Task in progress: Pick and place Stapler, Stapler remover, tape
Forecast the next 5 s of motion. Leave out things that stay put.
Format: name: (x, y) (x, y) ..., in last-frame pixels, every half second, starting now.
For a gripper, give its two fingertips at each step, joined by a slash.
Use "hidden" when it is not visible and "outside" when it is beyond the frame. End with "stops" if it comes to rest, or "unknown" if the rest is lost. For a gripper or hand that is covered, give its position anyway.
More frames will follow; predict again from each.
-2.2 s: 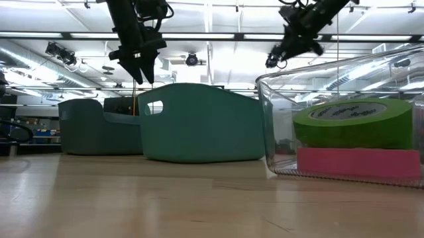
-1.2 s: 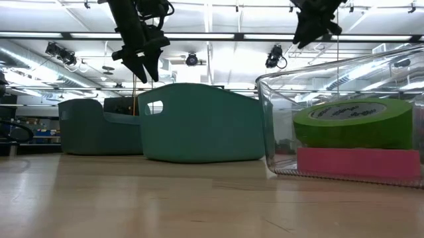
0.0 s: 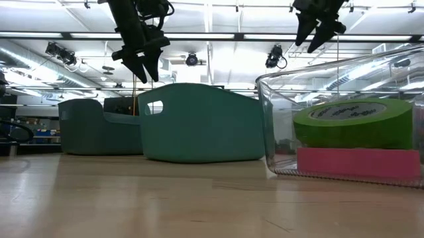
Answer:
robot's right gripper: (297, 46)/(309, 52) (296, 66)/(310, 69) (292, 87)/(306, 88) (296, 121)/(313, 121) (290, 128)/(307, 130) (299, 140)/(316, 142) (292, 142)/(308, 144) (294, 152)/(310, 153) (295, 152)/(308, 154) (297, 153)/(305, 154) (292, 144)/(299, 145)

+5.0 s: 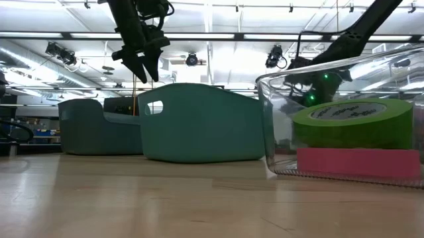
small teal staple remover: hidden hidden (266, 48) (258, 21) (254, 3) hidden hidden hidden (239, 3) stops
robot's left gripper: (146, 82)/(156, 81) (146, 82)/(157, 81) (170, 73)/(181, 67) (210, 24)/(214, 9) outside (235, 4)/outside (244, 6)/outside (244, 9)/outside (244, 14)/outside (244, 14)/outside (245, 9)/outside
robot's right gripper: (292, 144)/(299, 145) (271, 96)/(276, 99) (262, 50)/(265, 56) (255, 15)/(255, 23) outside outside outside outside outside stops

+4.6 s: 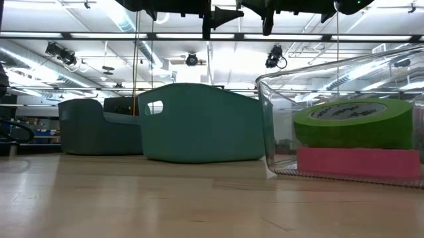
small teal staple remover: (238, 3) (240, 4) (240, 6) (231, 7) (212, 18) (187, 42) (163, 66) (141, 88) (122, 109) hidden hidden
robot's left gripper: (244, 13)/outside (245, 8)/outside (245, 8)/(246, 0) (240, 12)/(242, 4) (216, 22)/(218, 15) (194, 52)/(196, 47) (152, 81)/(155, 79) (132, 95)/(135, 94) (101, 119)/(103, 120) (99, 119)/(104, 121) (108, 116)/(116, 116)
robot's right gripper: outside outside outside/(237, 0) outside outside outside outside/(252, 2) outside/(252, 5) stops

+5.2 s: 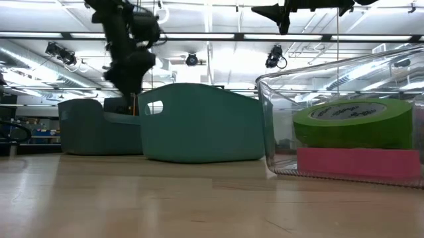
robot's left gripper: (129, 104)/(137, 101) (165, 78)/(173, 71) (176, 70)/(183, 62) (191, 57)/(199, 47) (202, 44)/(209, 31) (207, 34)/(211, 25) (210, 25)/(212, 22) (208, 15)/(208, 15) (192, 19)/(192, 19) (165, 39)/(165, 39) (134, 48)/(134, 48)

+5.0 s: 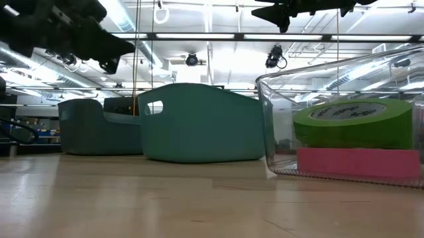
robot's left gripper: (134, 48)/(134, 48) (123, 35)/(123, 35) (109, 35)/(109, 35) (94, 43)/(94, 43) (91, 44)/(91, 44) (97, 49)/(95, 48) (98, 45)/(95, 43) stops
robot's right gripper: outside/(252, 12) outside/(252, 12) outside/(252, 12) outside/(252, 12) outside/(252, 12) outside/(252, 12) outside/(252, 12) outside/(254, 11) outside outside outside

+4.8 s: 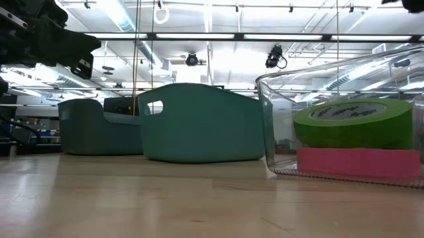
robot's right gripper: outside outside outside outside outside outside/(342, 7) (346, 15)/(344, 16) (339, 29)/(339, 29) (332, 58)/(332, 58) stops

